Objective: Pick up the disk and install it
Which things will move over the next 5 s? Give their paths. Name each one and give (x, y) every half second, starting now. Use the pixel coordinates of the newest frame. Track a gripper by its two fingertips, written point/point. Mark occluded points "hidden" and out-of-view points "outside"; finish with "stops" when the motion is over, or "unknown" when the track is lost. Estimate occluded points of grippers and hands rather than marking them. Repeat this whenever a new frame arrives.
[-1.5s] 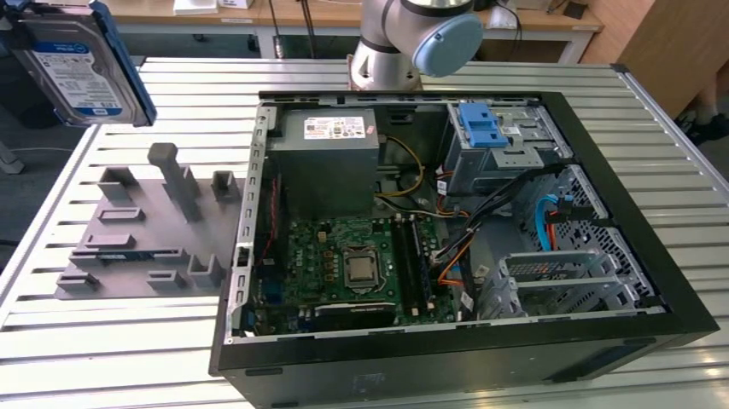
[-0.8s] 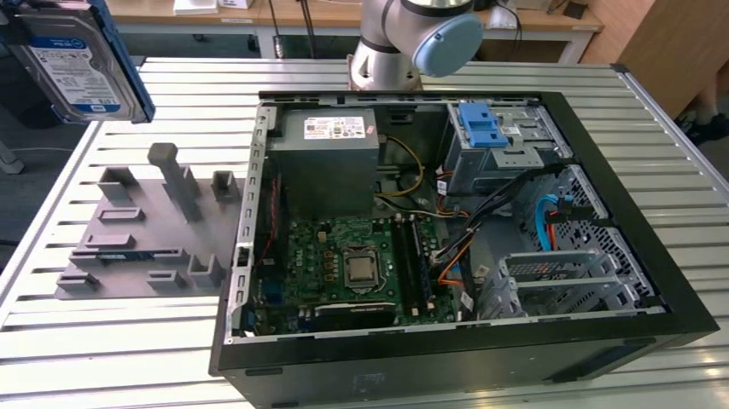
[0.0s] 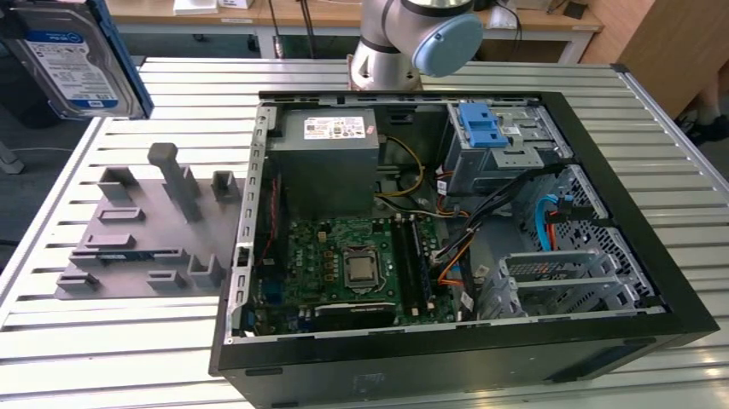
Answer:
hard disk in blue caddy: (76, 57) (74, 53) (72, 50) (70, 47) (68, 44) (65, 40) (63, 37) (61, 35) (60, 31) (57, 28) (55, 25)
gripper: (36, 30)/(24, 44) (34, 26)/(21, 40) (31, 22)/(19, 36) (29, 18)/(16, 32) (27, 15)/(14, 28) (24, 11)/(11, 24) (22, 7)/(8, 20) (19, 3)/(5, 16) outside/(2, 12) outside outside

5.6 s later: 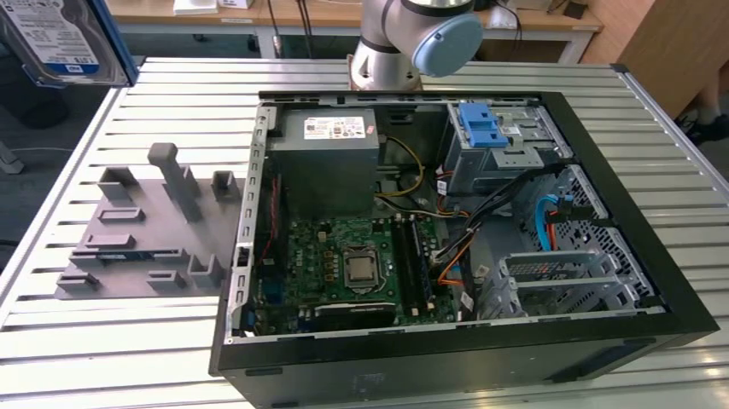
hard disk in blue caddy: (52, 20) (51, 17) (49, 14) (50, 12) (54, 12) (58, 12) (62, 11) (68, 12) (74, 13) (80, 13) (85, 14)

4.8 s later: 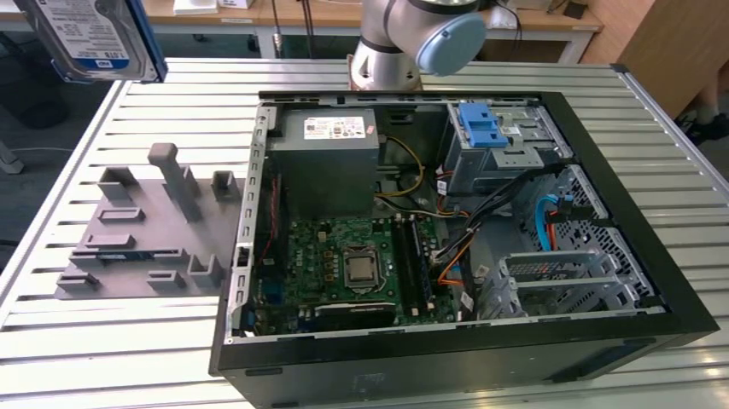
hard disk in blue caddy: (83, 14) (89, 14) (95, 15) (100, 15) (106, 16) (113, 17) (122, 17) (132, 18) (144, 19) (157, 20) (170, 20)

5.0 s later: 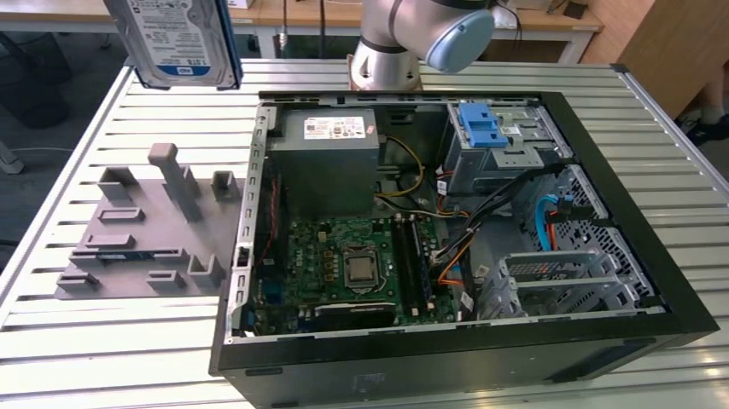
hard disk in blue caddy: (170, 20) (184, 21) (198, 22) (206, 23) (215, 25) (223, 27) (231, 30) (240, 32) (248, 35) (255, 37) (262, 39)
gripper: outside outside outside outside outside/(169, 0) outside/(178, 2) outside/(187, 5) outside/(196, 7) outside/(205, 9) outside/(213, 11) outside/(220, 13)

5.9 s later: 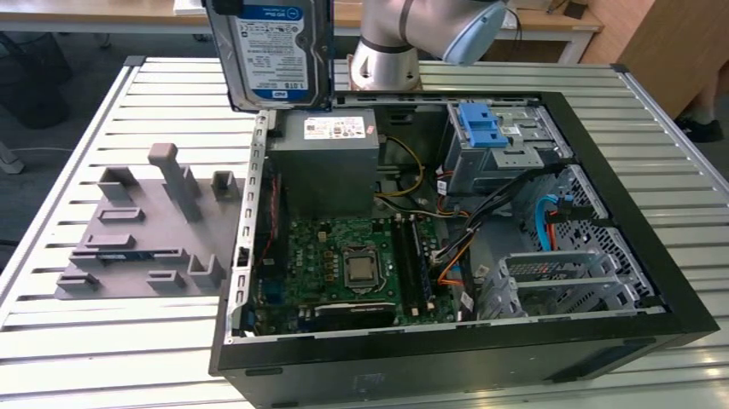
hard disk in blue caddy: (275, 43) (281, 46) (288, 48) (295, 50) (301, 52) (308, 55) (314, 57) (321, 59) (331, 62) (345, 65) (359, 67)
gripper: (238, 2)/(233, 17) (244, 4)/(240, 20) (252, 7)/(248, 22) (259, 9)/(255, 24) (267, 11)/(264, 27) (268, 12)/(264, 27) (271, 14)/(267, 31) (280, 18)/(277, 34) (293, 20)/(291, 37) (307, 23)/(305, 40) (323, 25)/(322, 42)

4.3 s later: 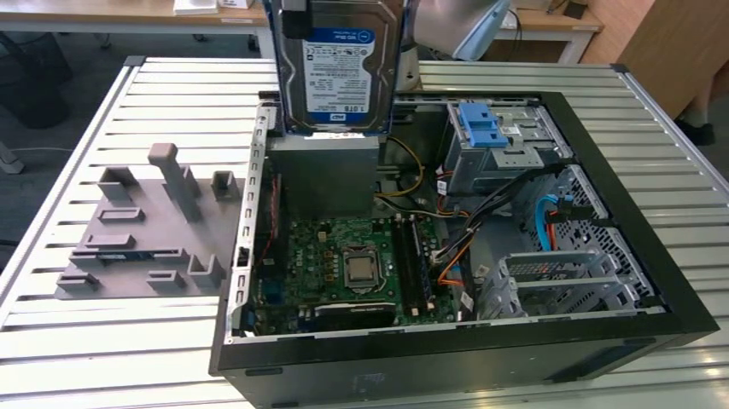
hard disk in blue caddy: (339, 64) (353, 66) (369, 67) (386, 67) (409, 68) (424, 68) (425, 68) (426, 68) (427, 70) (428, 73) (429, 76)
gripper: (301, 22)/(299, 39) (316, 24)/(315, 41) (333, 26)/(333, 43) (351, 26)/(352, 43) (373, 27)/(375, 44) (387, 28)/(390, 45) (388, 28)/(390, 45) (388, 28)/(391, 45) (388, 28)/(391, 45) (389, 28)/(392, 45) (391, 35)/(394, 52)

